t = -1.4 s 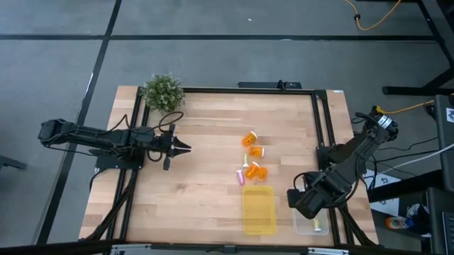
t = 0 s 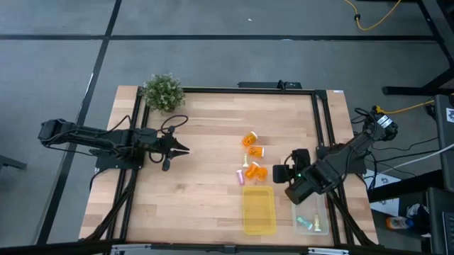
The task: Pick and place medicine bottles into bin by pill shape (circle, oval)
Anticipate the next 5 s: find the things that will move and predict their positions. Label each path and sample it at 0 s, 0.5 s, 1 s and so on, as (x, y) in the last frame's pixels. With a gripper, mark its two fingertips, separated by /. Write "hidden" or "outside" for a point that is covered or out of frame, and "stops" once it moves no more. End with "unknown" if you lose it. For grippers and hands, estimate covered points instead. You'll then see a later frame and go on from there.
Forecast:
robot's right gripper: (282, 170)/(290, 170) (273, 162)/(282, 162) (267, 153)/(276, 152) (250, 159)/(255, 152) (252, 160)/(257, 153) (244, 167)/(250, 163) (241, 162)/(248, 159) (242, 162)/(248, 158) (251, 158)/(254, 156) (275, 172)/(279, 170) (301, 191)/(306, 190)

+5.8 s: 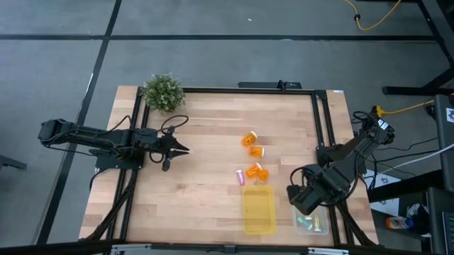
robot's right gripper: (306, 198)/(319, 196) (272, 182)/(282, 177) (261, 174)/(270, 167) (256, 168)/(266, 162) (236, 177)/(245, 170) (234, 178)/(242, 172) (235, 178)/(243, 172) (238, 174)/(243, 169) (237, 166)/(241, 163) (234, 176)/(238, 172) (234, 175)/(238, 171)

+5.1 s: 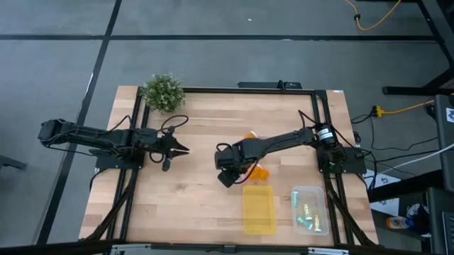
pink tube: (243, 176) (243, 176) (243, 176) (243, 176) (243, 174) hidden hidden hidden hidden hidden (312, 207)
robot's right gripper: (234, 176)/(238, 171) (232, 180)/(242, 173) (237, 179)/(247, 173) (238, 180)/(246, 173) (239, 177)/(244, 172) (252, 167)/(256, 163) (276, 187)/(281, 184) (312, 196)/(318, 196) (313, 201)/(322, 200) (296, 197)/(306, 196) (270, 167)/(279, 165)

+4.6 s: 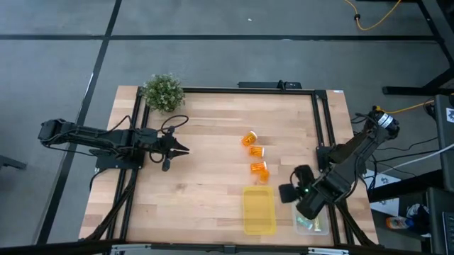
orange pill bottle: (256, 152) (256, 152) hidden hidden (256, 152) (256, 152) (255, 154) (255, 172) (255, 194) hidden hidden
robot's right gripper: (286, 193)/(296, 192) (269, 164)/(278, 160) (255, 154)/(266, 148) (248, 154)/(255, 144) (252, 157)/(256, 145) (254, 156)/(259, 146) (252, 156)/(257, 151) (249, 179)/(253, 172) (255, 203)/(260, 198) (253, 206)/(261, 198) (250, 200)/(258, 193)

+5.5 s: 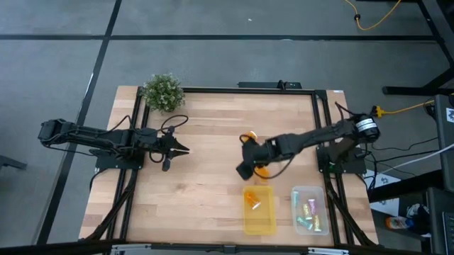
orange pill bottle: (249, 139) hidden hidden hidden hidden (250, 139) hidden hidden (260, 205) stops
robot's right gripper: (241, 169)/(249, 161) (239, 141)/(249, 137) (243, 139)/(247, 128) (248, 144)/(247, 133) (251, 148)/(250, 137) (253, 149)/(256, 139) (252, 151)/(255, 145) (246, 165)/(250, 160) (254, 201)/(260, 196) (255, 205)/(263, 201) (256, 206)/(264, 201)

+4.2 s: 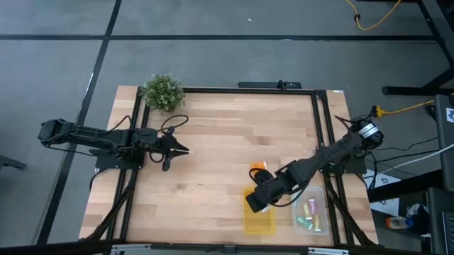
orange pill bottle: (260, 205) (261, 205) (261, 205) (253, 216) (251, 217) stops
robot's right gripper: (256, 205)/(263, 201) (255, 205)/(263, 201) (256, 206)/(263, 201) (255, 206)/(264, 200) (252, 202)/(262, 197) (246, 181)/(256, 176) (261, 171)/(271, 163) (259, 170)/(263, 159) (258, 172)/(262, 161) (254, 168)/(259, 158) (255, 167)/(260, 160)

